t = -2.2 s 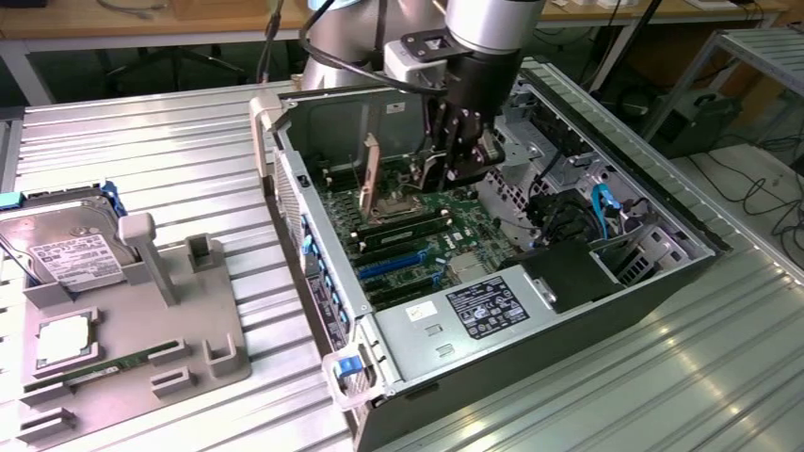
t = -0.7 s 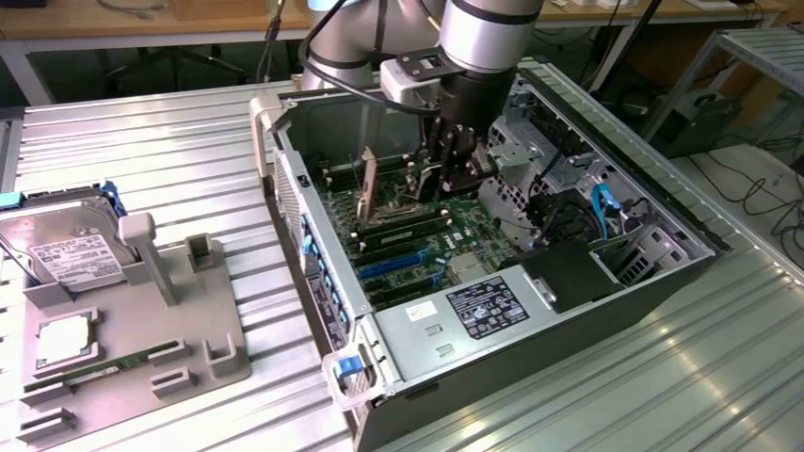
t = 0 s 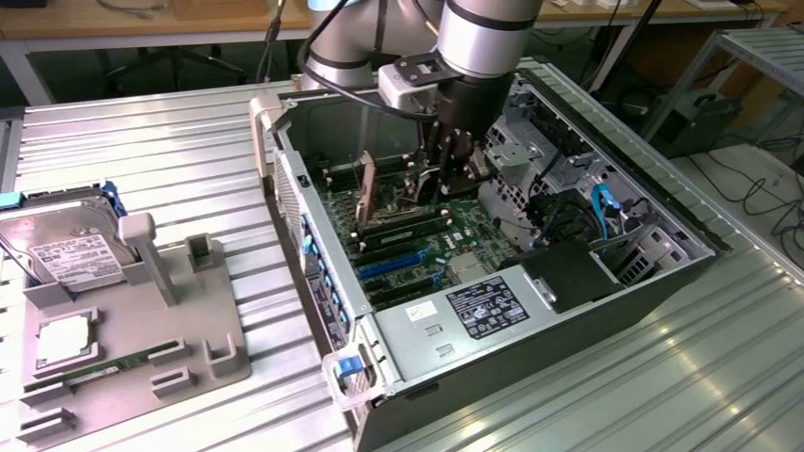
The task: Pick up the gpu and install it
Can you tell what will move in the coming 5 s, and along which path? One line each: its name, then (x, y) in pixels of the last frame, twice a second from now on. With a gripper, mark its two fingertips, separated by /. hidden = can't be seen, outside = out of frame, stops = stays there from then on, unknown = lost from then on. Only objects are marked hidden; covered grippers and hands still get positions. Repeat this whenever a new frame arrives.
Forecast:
graphics card with metal bracket: (420, 187) (411, 193) (405, 198) (398, 203) (396, 205) (389, 208) (386, 212) (387, 215) (388, 218) (389, 221) (391, 227)
gripper: (432, 190)/(439, 200) (426, 195)/(433, 206) (416, 202)/(423, 213) (413, 206)/(420, 217) (412, 208)/(418, 219) (403, 212)/(409, 223) (399, 217)/(405, 228) (401, 223)/(407, 234) (404, 226)/(409, 236) stops

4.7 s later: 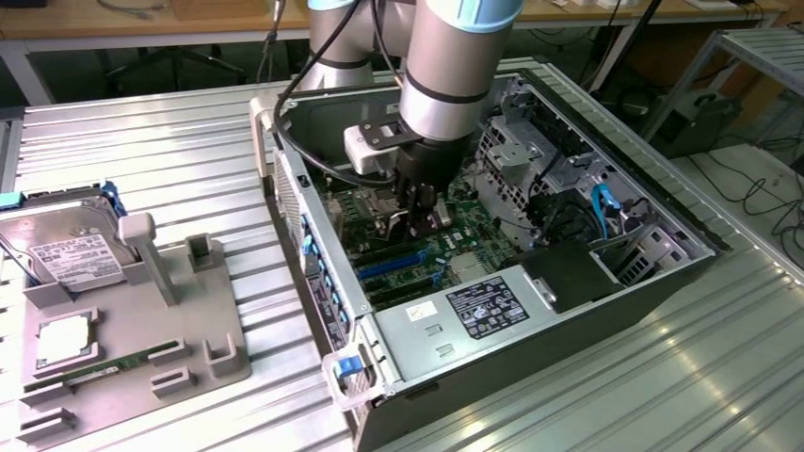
graphics card with metal bracket: (389, 222) (391, 228) (391, 230) (390, 231) (390, 233) (391, 236) (390, 238) (389, 240) stops
gripper: (405, 228)/(411, 239) (406, 231)/(412, 242) (407, 232)/(413, 243) (405, 233)/(411, 243) (406, 236)/(412, 247) (405, 238)/(411, 249) (402, 240)/(408, 251) (400, 242)/(406, 253) stops

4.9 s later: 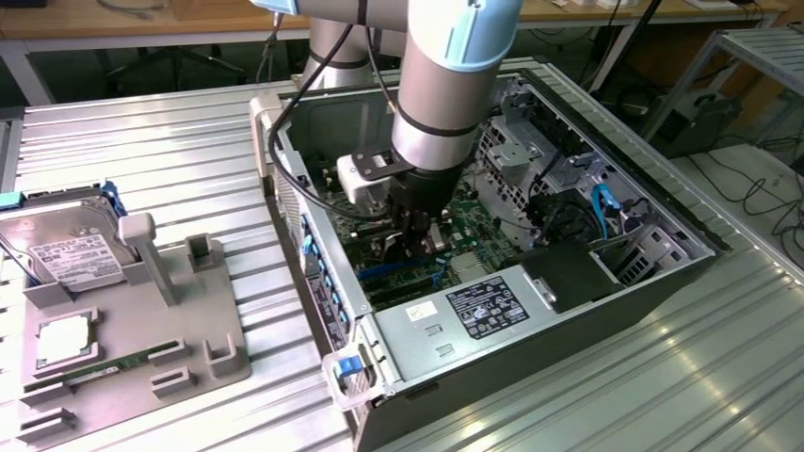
gripper: (400, 247)/(406, 258) (400, 246)/(405, 257) (399, 246)/(405, 257) (399, 247)/(405, 258) (398, 250)/(404, 261) (397, 252)/(403, 263) (397, 254)/(402, 265) (397, 255)/(402, 266) (396, 253)/(403, 266) (400, 237)/(409, 252) (404, 223)/(413, 239)

